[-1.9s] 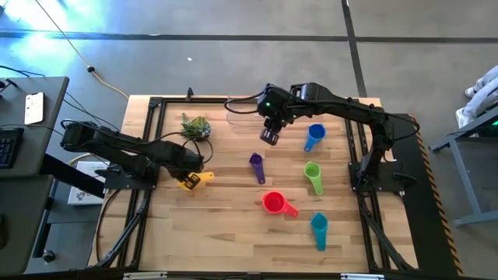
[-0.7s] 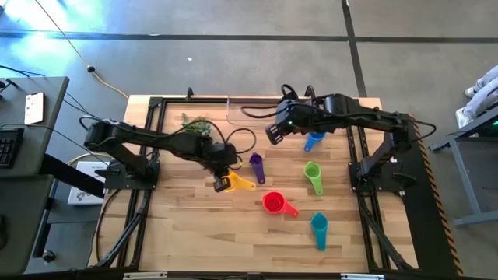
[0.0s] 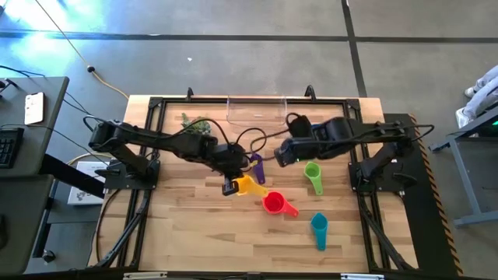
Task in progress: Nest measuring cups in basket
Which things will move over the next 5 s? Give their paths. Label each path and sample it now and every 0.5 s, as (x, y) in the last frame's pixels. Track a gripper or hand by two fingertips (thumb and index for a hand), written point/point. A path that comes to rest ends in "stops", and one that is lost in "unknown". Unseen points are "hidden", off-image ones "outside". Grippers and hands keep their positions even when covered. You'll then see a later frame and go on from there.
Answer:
yellow measuring cup: (249, 186) (251, 187) (253, 179) (255, 171) (257, 168) (258, 167) (260, 165) (268, 162) (281, 157) (295, 153) (294, 154)
human hand: outside outside outside outside outside outside outside outside outside (485, 36)/(474, 42) (481, 110)/(476, 119)
robot's left gripper: (243, 176)/(243, 176) (247, 174)/(247, 174) (251, 167)/(251, 167) (252, 160)/(252, 160) (254, 158)/(254, 158) (256, 157)/(256, 157) (257, 156)/(257, 162) (253, 148)/(254, 155) (252, 144)/(253, 151) (251, 138)/(253, 145) (251, 136)/(253, 142)
robot's right gripper: (290, 145)/(293, 143) (274, 177)/(277, 175) (268, 181)/(271, 178) (265, 180)/(270, 175) (265, 178)/(270, 173) (267, 175)/(267, 175) (268, 175)/(268, 175) (282, 167)/(282, 167) (292, 157)/(292, 157) (302, 157)/(302, 157) (299, 168)/(299, 168)

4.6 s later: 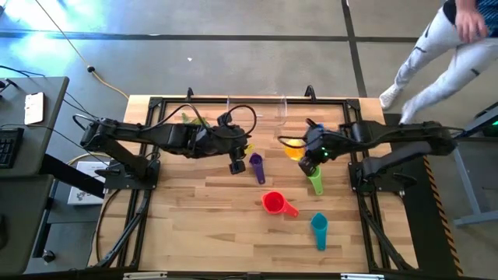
yellow measuring cup: (297, 152) (294, 154) (290, 156) (285, 166) (276, 169) (277, 170) (279, 170) stops
human hand: (485, 36)/(474, 42) (480, 128)/(477, 139) (476, 220)/(479, 236) outside outside outside outside outside outside outside outside
robot's left gripper: (251, 137)/(253, 143) (251, 136)/(253, 142) (250, 135)/(253, 142) (250, 135)/(253, 142) (250, 135)/(253, 142) (250, 136)/(253, 142) (250, 136)/(253, 142) (251, 136)/(253, 142) (251, 136)/(253, 142) (249, 135)/(251, 141) (228, 118)/(230, 124)
robot's right gripper: (302, 159)/(302, 159) (297, 169)/(297, 169) (293, 163)/(293, 163) (286, 171)/(286, 171) (278, 173)/(278, 173) (279, 176)/(280, 176) (280, 177)/(282, 178) (280, 177)/(282, 178) (283, 183)/(286, 184) (285, 169)/(287, 170) (296, 145)/(298, 147)

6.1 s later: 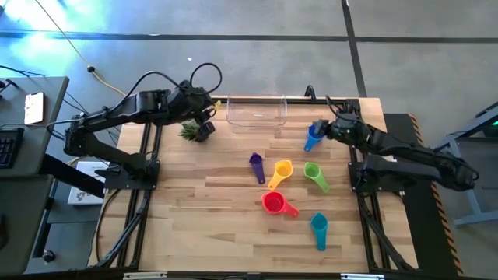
blue measuring cup: (314, 136) (314, 136) (314, 136) (314, 136) (314, 136) (314, 136) (314, 136) (316, 135) (315, 138) (310, 150) (298, 173)
robot's left gripper: (209, 103)/(212, 108) (205, 95)/(209, 100) (204, 93)/(208, 98) (204, 93)/(208, 98) (204, 93)/(208, 98) (204, 93)/(208, 98) (204, 93)/(208, 98) (204, 95)/(209, 99) (204, 95)/(209, 99) (205, 96)/(209, 101) (211, 116)/(215, 120)
robot's right gripper: (313, 122)/(316, 123) (318, 116)/(321, 116) (321, 128)/(325, 128) (324, 129)/(328, 129) (323, 130)/(327, 130) (325, 130)/(326, 130) (325, 130)/(326, 130) (326, 123)/(326, 123) (324, 126)/(324, 126) (315, 137)/(315, 137) (300, 160)/(300, 160)

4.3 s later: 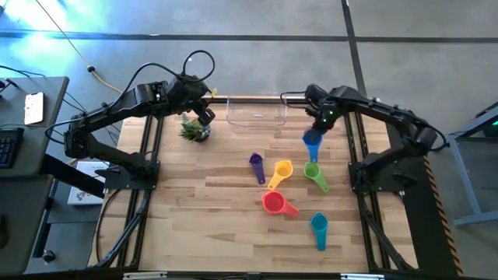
blue measuring cup: (312, 144) (303, 164) (287, 189) (280, 196) (277, 198) (277, 201) stops
robot's left gripper: (204, 95)/(209, 99) (211, 109)/(215, 113) (212, 134)/(215, 138) (213, 152)/(215, 157) stops
robot's right gripper: (318, 133)/(318, 133) (306, 153)/(306, 153) (286, 175)/(286, 175) (278, 182)/(278, 182) (274, 184)/(274, 184) (273, 189)/(273, 189) (273, 189)/(273, 189) (275, 190)/(275, 190) (275, 191)/(275, 190) (277, 188)/(276, 185) (283, 165)/(284, 162)

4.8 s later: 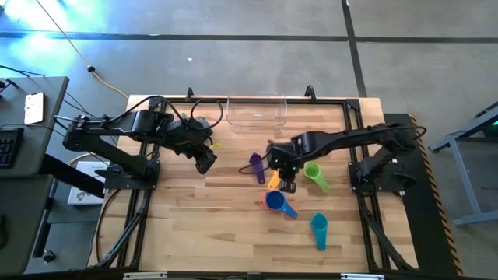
yellow measuring cup: (281, 173) (281, 173) (281, 173) (281, 173) (281, 173) (280, 174) (281, 172) (282, 170) (283, 166) (274, 169) (277, 189)
robot's right gripper: (280, 177)/(281, 174) (284, 158)/(285, 155) (288, 160)/(290, 158) (290, 162)/(293, 160) (289, 165)/(295, 161) (289, 168)/(294, 164) (290, 167)/(290, 167) (290, 161)/(291, 160) (289, 156)/(289, 156) (276, 156)/(276, 156) (273, 176)/(273, 176)

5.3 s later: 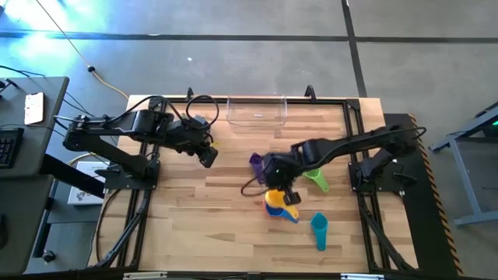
robot's left gripper: (213, 148)/(217, 151) (216, 150)/(220, 154) (218, 152)/(222, 156) (218, 152)/(222, 156) (218, 152)/(222, 156) (218, 158)/(221, 163) stops
robot's right gripper: (272, 189)/(272, 189) (270, 197)/(270, 197) (273, 196)/(272, 196) (273, 197)/(271, 195) (284, 192)/(283, 189) (289, 199)/(290, 196) (291, 202)/(292, 199) (289, 208)/(291, 205) (294, 201)/(296, 199) (298, 178)/(300, 176) (308, 159)/(310, 157)

